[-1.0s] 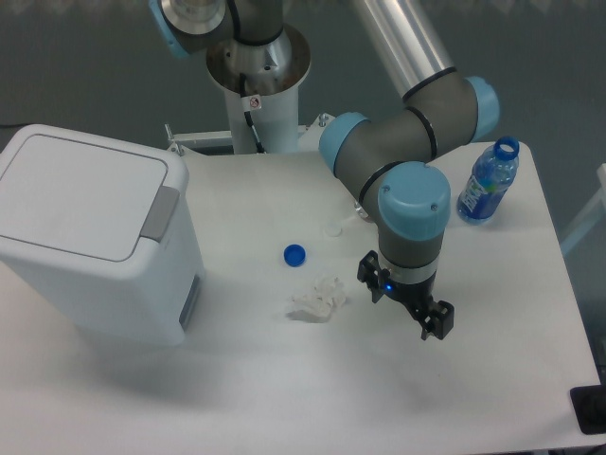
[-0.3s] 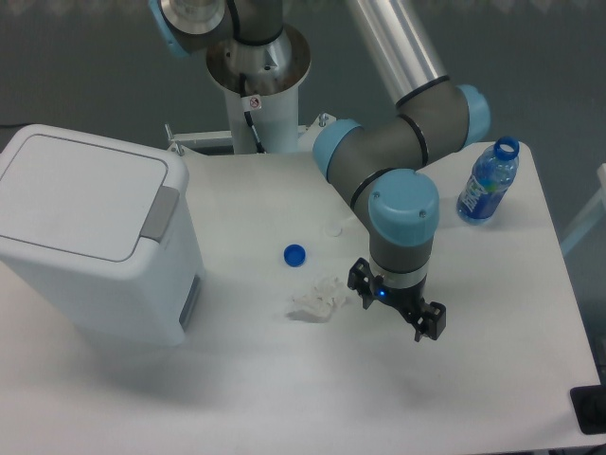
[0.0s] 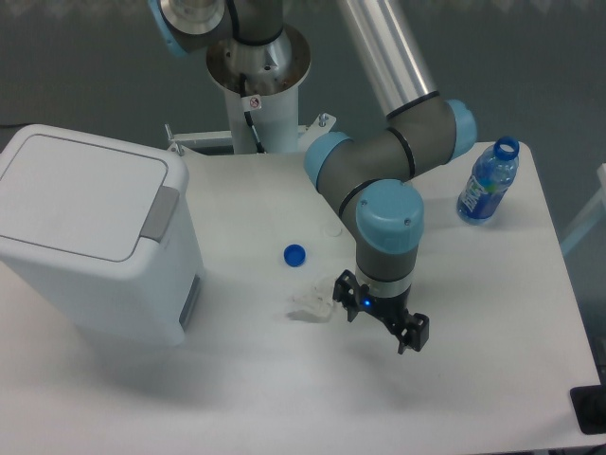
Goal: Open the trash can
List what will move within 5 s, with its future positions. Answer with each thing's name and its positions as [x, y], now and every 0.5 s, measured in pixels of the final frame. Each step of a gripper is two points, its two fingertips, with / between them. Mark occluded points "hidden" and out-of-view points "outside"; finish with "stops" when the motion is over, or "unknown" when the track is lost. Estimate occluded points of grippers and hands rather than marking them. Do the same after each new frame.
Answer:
white trash can lid: [80, 196] [80, 196] [80, 196] [80, 196] [80, 196] [80, 196] [80, 196] [80, 196] [80, 196] [23, 152] [13, 154]
gripper: [402, 349]/[355, 320] [380, 354]/[328, 326] [299, 342]/[290, 337] [199, 300]/[199, 300] [179, 253]/[179, 253] [173, 234]/[173, 234] [168, 215]/[168, 215] [169, 217]/[169, 217] [168, 220]/[168, 220] [169, 222]/[169, 222] [187, 227]/[169, 216]

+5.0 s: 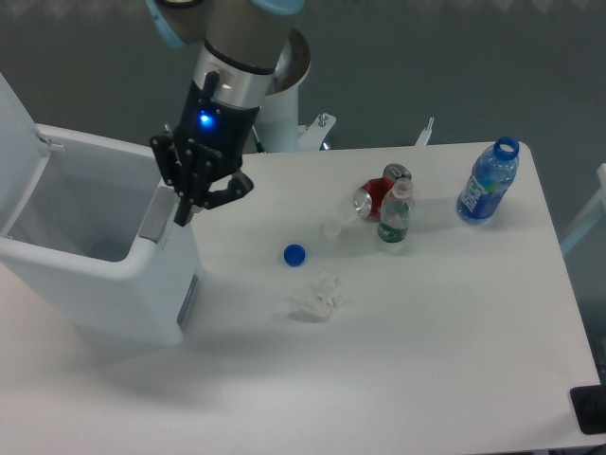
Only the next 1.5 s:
gripper: [187, 227]/[169, 216] [288, 242]/[225, 212] [382, 266]/[324, 245] [453, 285]/[404, 255]

